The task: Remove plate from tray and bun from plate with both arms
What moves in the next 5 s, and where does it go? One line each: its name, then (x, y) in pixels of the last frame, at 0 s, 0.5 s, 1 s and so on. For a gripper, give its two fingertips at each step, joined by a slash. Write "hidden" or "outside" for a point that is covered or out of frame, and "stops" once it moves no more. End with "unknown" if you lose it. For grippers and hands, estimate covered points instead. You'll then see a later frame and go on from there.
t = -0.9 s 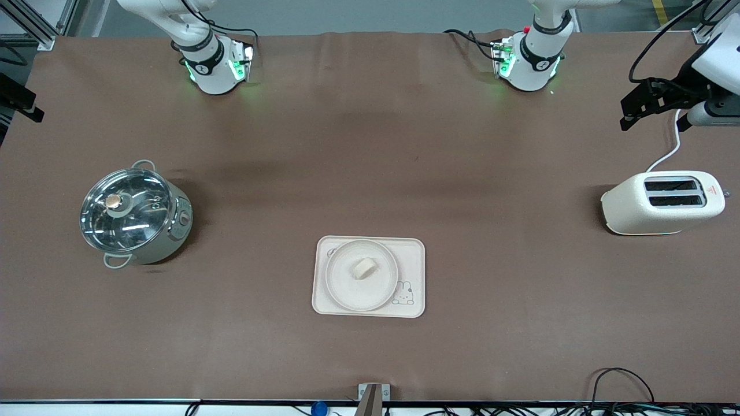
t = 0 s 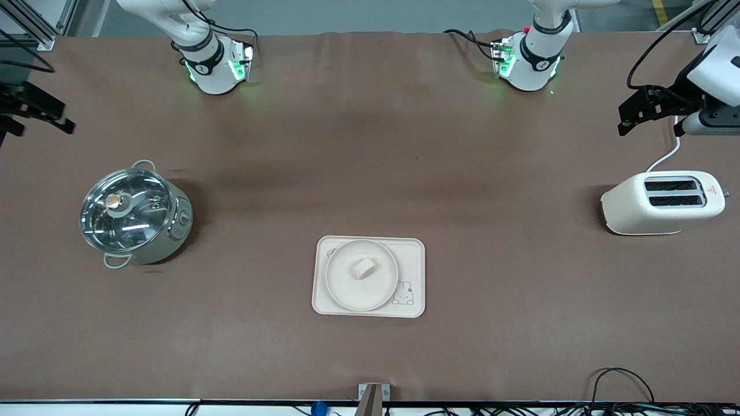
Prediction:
round cream plate: (362, 275) (362, 275) (362, 275) (362, 275) (368, 275) (371, 240) (375, 205) (375, 188) stops
small pale bun: (363, 268) (363, 268) (363, 268) (363, 268) (369, 268) (372, 234) (375, 199) (375, 183) (370, 183) (370, 183) hidden
robot's left gripper: (622, 132)/(673, 133) (618, 132)/(669, 134) (618, 132)/(669, 133) (618, 132)/(669, 133) (617, 130)/(669, 131) (617, 130)/(668, 131) (615, 129)/(666, 130) (597, 142)/(644, 141) (513, 176)/(553, 169) (423, 189)/(456, 176) (369, 194)/(394, 177)
robot's right gripper: (28, 133)/(75, 130) (226, 209)/(261, 202) (295, 262)/(324, 260) (322, 272)/(342, 271) (331, 277)/(336, 277) (335, 275)/(337, 275) (340, 219)/(341, 218) (343, 196)/(345, 196) (326, 205)/(340, 201) (287, 209)/(317, 206) (161, 215)/(192, 218)

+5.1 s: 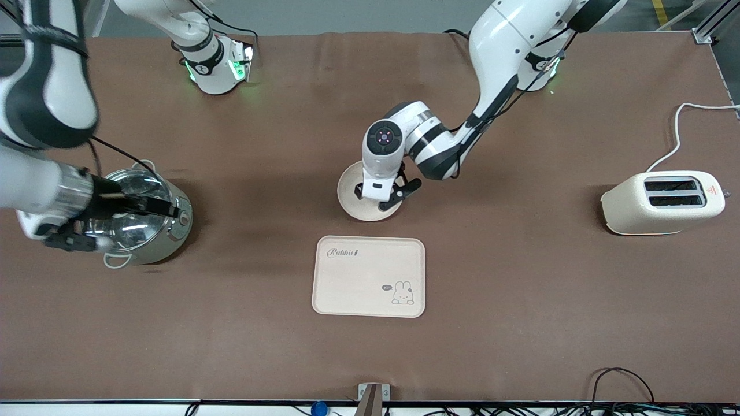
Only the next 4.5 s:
robot's left gripper: (366, 194)/(390, 177) (357, 193)/(378, 175) (363, 188)/(374, 178) (371, 194)/(378, 187) (464, 249)/(471, 239) (526, 262)/(535, 252) (534, 269)/(553, 249) (559, 285)/(585, 263) (608, 251)/(650, 237) (628, 181)/(681, 177)
robot's right gripper: (146, 211)/(178, 213) (25, 150)/(71, 151) (21, 140)/(71, 140) (33, 141)/(81, 141) (35, 142)/(83, 142) stops

